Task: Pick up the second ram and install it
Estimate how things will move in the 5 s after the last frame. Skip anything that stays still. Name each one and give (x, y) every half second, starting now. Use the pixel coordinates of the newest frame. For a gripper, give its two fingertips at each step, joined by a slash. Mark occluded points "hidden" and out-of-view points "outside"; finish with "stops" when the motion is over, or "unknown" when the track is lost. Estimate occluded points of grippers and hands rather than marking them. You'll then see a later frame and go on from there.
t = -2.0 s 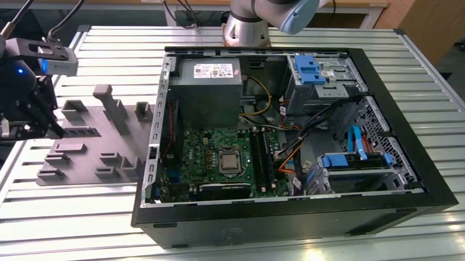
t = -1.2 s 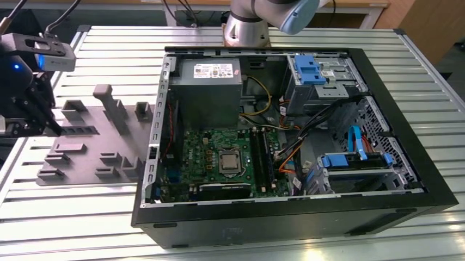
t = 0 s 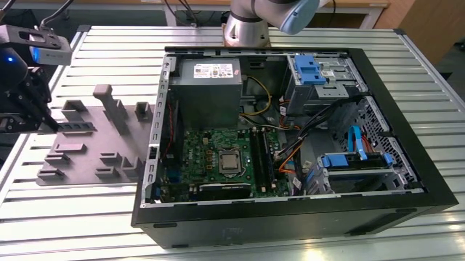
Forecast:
RAM stick: (58, 128) (56, 126) (55, 123) (53, 121) (51, 118) (49, 115) (46, 112) (43, 109) (40, 106) (37, 102) (33, 98)
gripper: (52, 130)/(51, 132) (50, 128)/(49, 130) (48, 126)/(47, 128) (46, 123)/(45, 125) (44, 121)/(43, 123) (42, 118)/(41, 120) (39, 115)/(38, 117) (37, 112)/(36, 114) (34, 109)/(33, 111) (32, 105)/(31, 107) (29, 102)/(28, 104)

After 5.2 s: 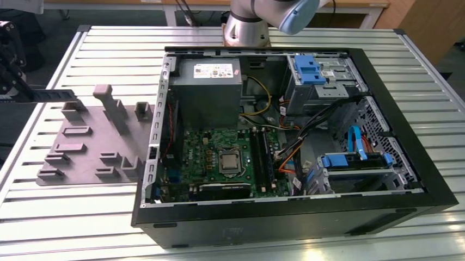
RAM stick: (32, 96) (28, 92) (24, 87) (20, 81) (20, 81) (21, 81) (23, 81) (27, 80) (31, 80) (35, 80) (39, 80)
gripper: (28, 100)/(27, 102) (25, 95)/(23, 97) (20, 90)/(19, 92) (17, 85)/(15, 87) (16, 85)/(15, 87) (16, 85)/(15, 87) (19, 85)/(18, 87) (23, 85)/(21, 87) (26, 85)/(25, 87) (31, 84)/(30, 87) (36, 84)/(35, 86)

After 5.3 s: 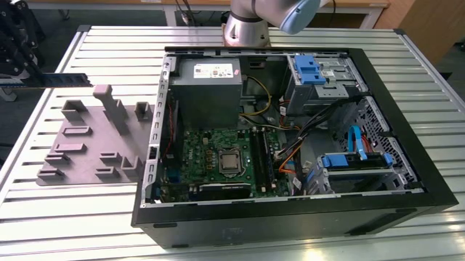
RAM stick: (41, 80) (46, 80) (51, 80) (56, 80) (62, 80) (68, 80) (73, 80) (79, 80) (85, 80) (91, 80) (98, 80)
gripper: (39, 84)/(38, 86) (44, 84)/(43, 86) (49, 84)/(48, 86) (55, 84)/(54, 86) (60, 84)/(59, 86) (66, 84)/(65, 86) (72, 84)/(71, 86) (78, 84)/(77, 86) (84, 84)/(83, 86) (89, 83)/(89, 85) (95, 83)/(94, 85)

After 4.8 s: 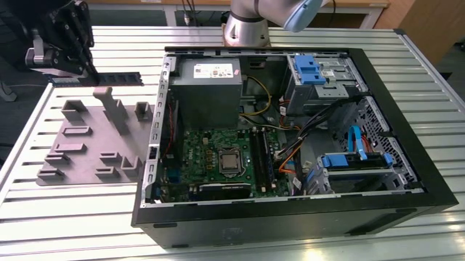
RAM stick: (94, 80) (102, 79) (108, 79) (116, 79) (122, 79) (128, 79) (133, 79) (139, 78) (145, 78) (152, 78) (159, 78)
gripper: (93, 83)/(92, 85) (100, 83)/(100, 85) (107, 83)/(107, 85) (113, 83)/(113, 85) (119, 83)/(119, 85) (125, 83)/(124, 85) (130, 83)/(130, 85) (137, 83)/(136, 85) (143, 82)/(142, 84) (149, 82)/(149, 84) (155, 82)/(155, 84)

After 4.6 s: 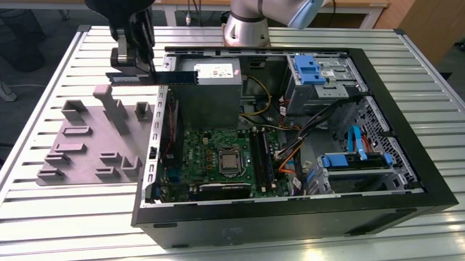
RAM stick: (153, 78) (161, 78) (167, 78) (174, 78) (179, 78) (185, 78) (191, 78) (201, 77) (209, 77) (217, 77) (224, 77)
gripper: (150, 82)/(150, 84) (156, 82)/(156, 84) (163, 82)/(162, 84) (169, 82)/(169, 84) (175, 82)/(175, 84) (181, 82)/(181, 84) (187, 82)/(187, 84) (196, 81)/(196, 83) (203, 81)/(203, 83) (210, 81)/(210, 83) (218, 81)/(218, 83)

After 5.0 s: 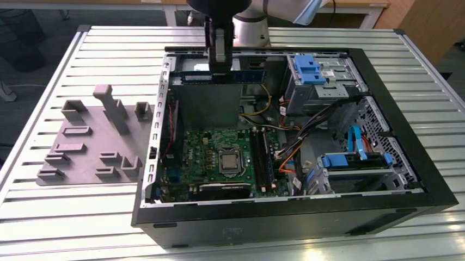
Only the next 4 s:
RAM stick: (224, 77) (231, 77) (239, 77) (241, 77) stops
gripper: (218, 81)/(218, 83) (225, 81)/(225, 83) (233, 81)/(233, 83) (236, 81)/(237, 83) stops

